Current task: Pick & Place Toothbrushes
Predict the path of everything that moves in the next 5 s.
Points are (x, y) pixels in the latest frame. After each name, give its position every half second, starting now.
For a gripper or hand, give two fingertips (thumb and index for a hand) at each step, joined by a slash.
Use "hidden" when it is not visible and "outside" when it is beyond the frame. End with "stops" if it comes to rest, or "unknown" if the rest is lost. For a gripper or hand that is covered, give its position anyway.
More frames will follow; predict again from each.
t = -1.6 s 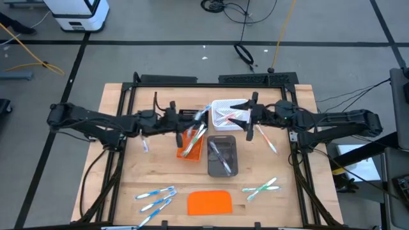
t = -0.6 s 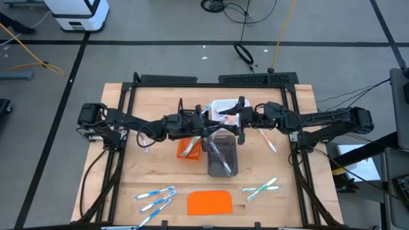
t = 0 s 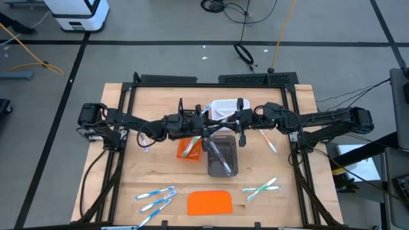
purple toothbrush: (220, 124) (219, 124) (220, 128) (224, 140) (225, 152) (224, 157) stops
robot's left gripper: (223, 123)/(224, 125) (223, 123)/(223, 127) (210, 120)/(211, 126) (204, 119)/(206, 126) stops
robot's right gripper: (219, 123)/(218, 122) (219, 123)/(218, 122) (222, 123)/(222, 122) (223, 140)/(223, 139) (223, 152)/(223, 152) (222, 156)/(222, 156) (223, 156)/(223, 154) (222, 155)/(222, 148) (225, 153)/(225, 145) (248, 183)/(245, 176) (261, 191)/(259, 185)

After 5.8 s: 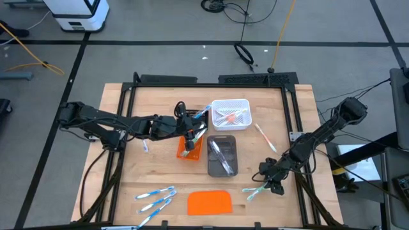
green and white toothbrush: (262, 188) (262, 187) (259, 187) (246, 162) (235, 139) (230, 127) (221, 125) (217, 125) stops
human hand on the right: outside outside outside outside outside outside (114, 1)/(118, 3) (102, 2)/(106, 4) stops
robot's left gripper: (204, 120)/(205, 127) (204, 120)/(206, 127) (204, 120)/(206, 127) (206, 121)/(208, 128) (210, 120)/(211, 128) (211, 120)/(212, 127) (213, 120)/(215, 127) (216, 122)/(217, 130) (216, 121)/(217, 129) (219, 121)/(220, 129) (220, 125)/(220, 126)
robot's right gripper: (266, 188)/(265, 183) (266, 188)/(266, 187) (261, 187)/(261, 187) (245, 165)/(245, 165) (235, 141)/(235, 140) (229, 130)/(229, 129) (221, 127)/(221, 126) (217, 128)/(217, 127) stops

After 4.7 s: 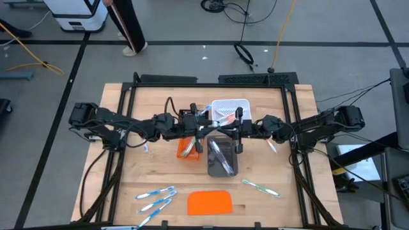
green and white toothbrush: (217, 125) (217, 125) (211, 127) (205, 128) (199, 130) (198, 133) (196, 138) (197, 140) stops
robot's left gripper: (219, 123)/(220, 126) (220, 126)/(220, 126) (208, 120)/(208, 120) (199, 125)/(199, 125) (198, 130)/(198, 130) (198, 132)/(198, 132) (197, 131)/(198, 133) (196, 128)/(200, 133) (190, 129)/(194, 134) (154, 127)/(160, 130) (139, 138)/(146, 140)

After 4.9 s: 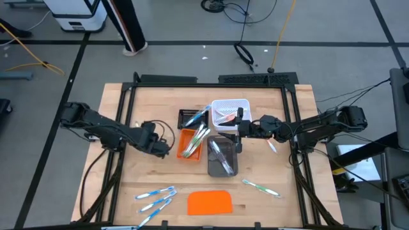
purple and white toothbrush: (142, 137) (142, 137) (142, 137) (142, 137) (148, 134) (164, 122) (189, 125) (213, 129) (223, 133) stops
robot's left gripper: (143, 136)/(150, 138) (135, 141)/(142, 142) (141, 142)/(148, 143) (140, 145)/(146, 145) (145, 144)/(145, 144) (160, 132)/(160, 132) (186, 134)/(186, 134) (208, 135)/(208, 135) (217, 138)/(217, 138) stops

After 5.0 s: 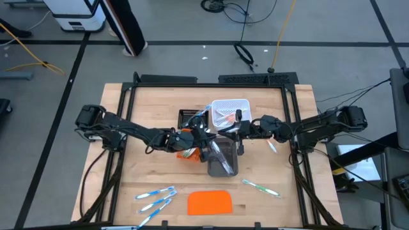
purple and white toothbrush: (224, 132) (225, 132) (229, 141) (231, 149) (231, 155) (231, 157) (228, 157) (225, 158) stops
robot's left gripper: (216, 135)/(217, 136) (214, 135)/(216, 141) (212, 134)/(215, 142) (212, 132)/(215, 140) (212, 132)/(215, 140) (212, 131)/(215, 139) (211, 125)/(214, 133) (209, 125)/(213, 132) (208, 125)/(211, 133) stops
robot's right gripper: (218, 132)/(218, 132) (218, 133)/(218, 133) (222, 140)/(222, 140) (226, 153)/(226, 153) (227, 160)/(227, 160) (227, 160)/(226, 158) (224, 161)/(223, 155) (223, 158)/(222, 152) (228, 152)/(227, 146) (250, 137)/(252, 132) (263, 139)/(267, 134)

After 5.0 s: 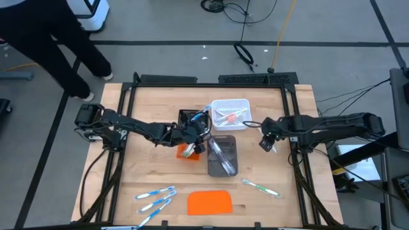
orange and white toothbrush: (266, 138) (266, 138) (266, 139) (266, 138) (263, 136) (255, 139) (241, 139) (234, 136) (230, 135) stops
human hand on the left: outside outside outside outside outside outside outside (40, 42)/(43, 47) (47, 24)/(53, 30) (49, 14)/(56, 20) (47, 12)/(53, 17)
human hand on the right: outside outside outside outside outside outside outside (52, 27)/(59, 34) (31, 14)/(32, 26) (20, 7)/(19, 21) (19, 7)/(19, 20)
robot's left gripper: (205, 125)/(209, 132) (207, 124)/(211, 132) (209, 123)/(212, 131) (209, 123)/(212, 131) (209, 123)/(212, 131) (209, 123)/(212, 131) (215, 127)/(218, 135) (224, 127)/(225, 136) (225, 124)/(226, 133) (226, 129)/(226, 130) (225, 128)/(225, 128)
robot's right gripper: (263, 139)/(267, 134) (268, 142)/(272, 137) (268, 145)/(271, 141) (269, 143)/(270, 143) (268, 141)/(268, 141) (262, 143)/(262, 142) (243, 143)/(243, 143) (235, 137)/(235, 137) (230, 137)/(230, 137) stops

